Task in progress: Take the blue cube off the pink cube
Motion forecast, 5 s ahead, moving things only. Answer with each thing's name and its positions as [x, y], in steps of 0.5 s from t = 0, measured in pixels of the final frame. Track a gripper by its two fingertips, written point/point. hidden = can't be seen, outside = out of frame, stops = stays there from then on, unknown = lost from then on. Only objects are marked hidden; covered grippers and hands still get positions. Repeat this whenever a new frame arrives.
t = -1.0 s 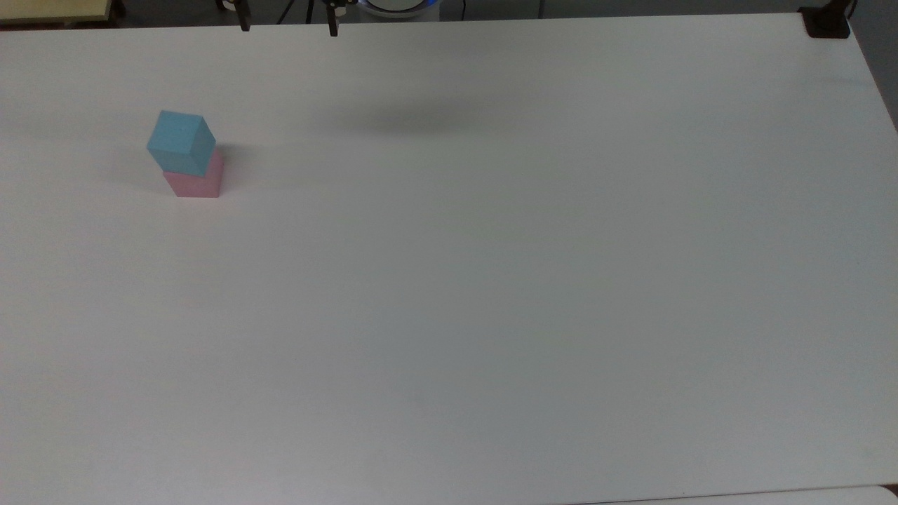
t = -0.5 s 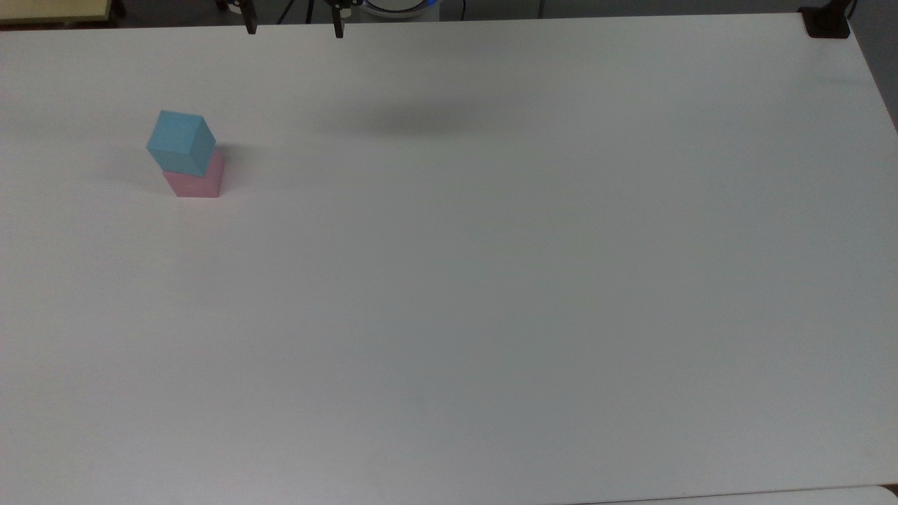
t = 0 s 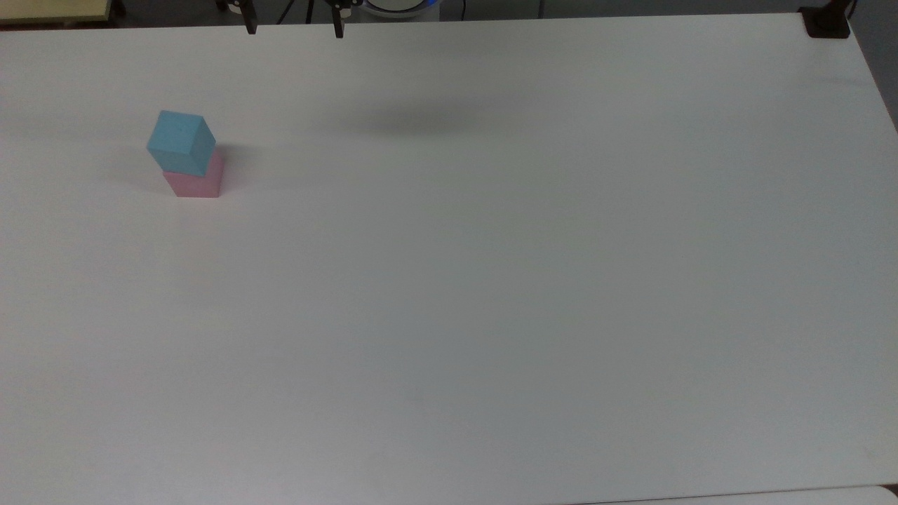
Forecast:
black robot gripper: [253, 32]/[340, 36] [235, 34]/[323, 26] [166, 47]/[248, 34] [134, 78]/[209, 68] [145, 123]/[216, 123] [161, 131]/[215, 140] [171, 133]/[203, 144] [162, 131]/[202, 135] [122, 115]/[195, 121] [124, 116]/[195, 123] [131, 129]/[201, 136]

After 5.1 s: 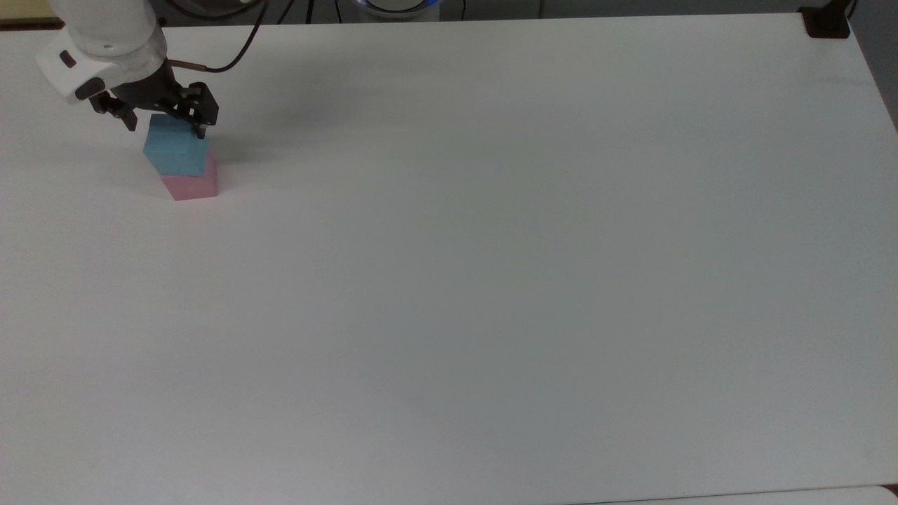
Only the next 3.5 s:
blue cube: [177, 144] [184, 143] [164, 134] [231, 169] [301, 201] [329, 220] stops
black robot gripper: [132, 130]/[202, 137] [157, 130]/[206, 142] [136, 118]/[187, 132] [203, 155]/[254, 168] [277, 190]/[324, 199] [304, 212]/[350, 217] [286, 204]/[351, 212] [261, 115]/[333, 135]

